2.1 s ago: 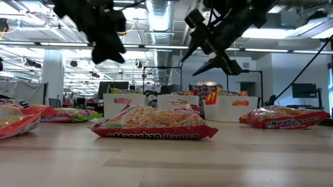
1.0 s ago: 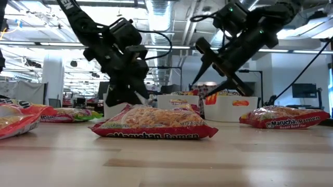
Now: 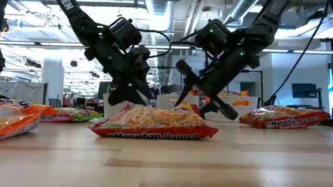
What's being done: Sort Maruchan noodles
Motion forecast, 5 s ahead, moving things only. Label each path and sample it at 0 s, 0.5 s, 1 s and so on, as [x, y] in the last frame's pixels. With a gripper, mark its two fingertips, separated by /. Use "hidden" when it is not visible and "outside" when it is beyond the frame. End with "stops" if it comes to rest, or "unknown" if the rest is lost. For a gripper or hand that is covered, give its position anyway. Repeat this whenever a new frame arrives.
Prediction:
pink and green ramen packet: hidden hidden hidden hidden [149, 107] [147, 98] [149, 87] [153, 68] [149, 42] [147, 30] [142, 25]
robot's left gripper: [146, 106]/[151, 99] [138, 114]/[143, 107] [138, 121]/[143, 113] [137, 119]/[142, 110] [137, 96]/[140, 84] [139, 61]/[140, 49] [139, 41]/[140, 31] [140, 35]/[141, 22] [137, 31]/[136, 17] [137, 33]/[136, 19] [136, 31]/[135, 16]
robot's right gripper: [174, 108]/[186, 120] [166, 111]/[178, 123] [160, 107]/[171, 119] [160, 109]/[163, 112] [161, 104]/[162, 105] [150, 86]/[151, 87] [155, 72]/[156, 73] [161, 55]/[162, 55] [159, 32]/[159, 32] [158, 20]/[158, 20] [153, 16]/[153, 16]

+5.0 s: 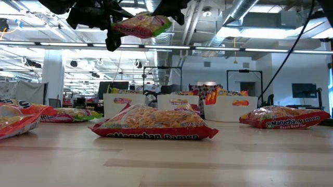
pink and green ramen packet: [142, 25] [142, 26] [143, 28] [143, 28] [143, 30] [134, 54] [129, 69] [125, 83] [129, 92] [127, 97] [126, 98]
robot's left gripper: [136, 31]/[135, 16] [135, 25]/[134, 19] [135, 24]/[134, 20] [135, 24]/[134, 20] [135, 25]/[135, 21] [128, 48]/[128, 45] [121, 65]/[123, 63] [118, 80]/[119, 78] [122, 90]/[124, 87] [121, 93]/[125, 88] [120, 93]/[125, 85]
robot's right gripper: [153, 16]/[153, 16] [152, 15]/[153, 18] [152, 15]/[153, 19] [152, 15]/[153, 18] [151, 12]/[154, 21] outside/[166, 3] outside/[169, 6] outside/[169, 6] outside/[170, 8] stops

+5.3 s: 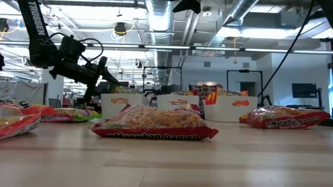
red ramen packet: [154, 123] [154, 123] [154, 123] [154, 123] [154, 123] [154, 123] [154, 123] [153, 123] [150, 123] [147, 123] [157, 111]
robot's left gripper: [116, 91]/[120, 83] [126, 70]/[127, 60] [132, 49]/[131, 38] outside outside outside outside outside outside outside outside
robot's right gripper: outside/[173, 11] [173, 2]/[176, 13] outside/[176, 7] outside/[200, 3] [206, 0]/[215, 19] [180, 35]/[186, 55] [189, 68]/[194, 85] [183, 96]/[181, 108] [187, 103]/[186, 113] [190, 125]/[192, 134] [192, 132]/[193, 133]

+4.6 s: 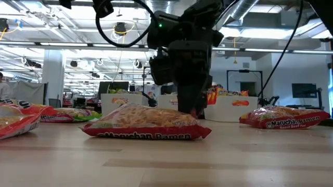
red ramen packet: [146, 123] [159, 108] [172, 93] [180, 84] [181, 82] [181, 80] [180, 84] [179, 90] [178, 95] stops
robot's left gripper: outside outside outside outside outside [131, 6]/outside [131, 7]/outside [131, 12]/outside stops
robot's right gripper: [191, 128]/[194, 137] [190, 129]/[190, 130] [181, 83]/[182, 83] [188, 56]/[188, 56] [193, 56]/[193, 56] [188, 62]/[188, 62] [185, 78]/[185, 78] [185, 83]/[185, 83] [190, 92]/[190, 92] [198, 82]/[197, 83] [180, 69]/[181, 75]

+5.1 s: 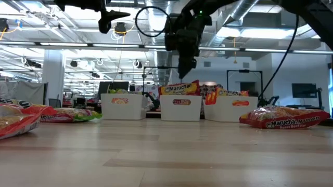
robot's left gripper: [130, 13]/outside [130, 15]/[131, 1] [130, 15]/[131, 1] [130, 15]/[131, 1] [130, 15]/[131, 1] [130, 15]/[131, 1] [131, 23]/[133, 10] [129, 41]/[132, 30] [112, 38]/[115, 26] [100, 21]/[106, 13] [73, 40]/[82, 34]
robot's right gripper: [179, 72]/[180, 78] [176, 89]/[179, 93] [177, 99]/[180, 100] [177, 100]/[179, 99] [181, 97]/[184, 95] [179, 77]/[182, 77] [176, 40]/[178, 45] [185, 24]/[187, 30] [190, 27]/[192, 33] [189, 27]/[190, 32] [188, 26]/[189, 31]

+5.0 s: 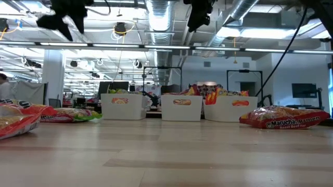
pink and green ramen packet: [68, 115] [68, 115] [68, 115] [67, 115] [66, 115] [64, 114] [63, 114] [62, 115] [68, 103] [93, 84] [118, 70]
robot's left gripper: [73, 40]/[82, 34] [74, 71]/[84, 66] [73, 89]/[81, 85] [67, 102]/[74, 99] [66, 108]/[71, 106] [65, 109]/[67, 107] [53, 114]/[56, 112] [58, 111]/[58, 111] [68, 94]/[68, 94] [91, 77]/[91, 77] [115, 59]/[115, 59]
robot's right gripper: [188, 26]/[189, 31] [187, 25]/[189, 30] [187, 24]/[188, 30] [187, 24]/[188, 30] [187, 24]/[188, 30] [187, 24]/[188, 30] [187, 24]/[188, 30] [187, 24]/[188, 30] [187, 23]/[188, 29] [185, 1]/[184, 11] outside/[178, 3]

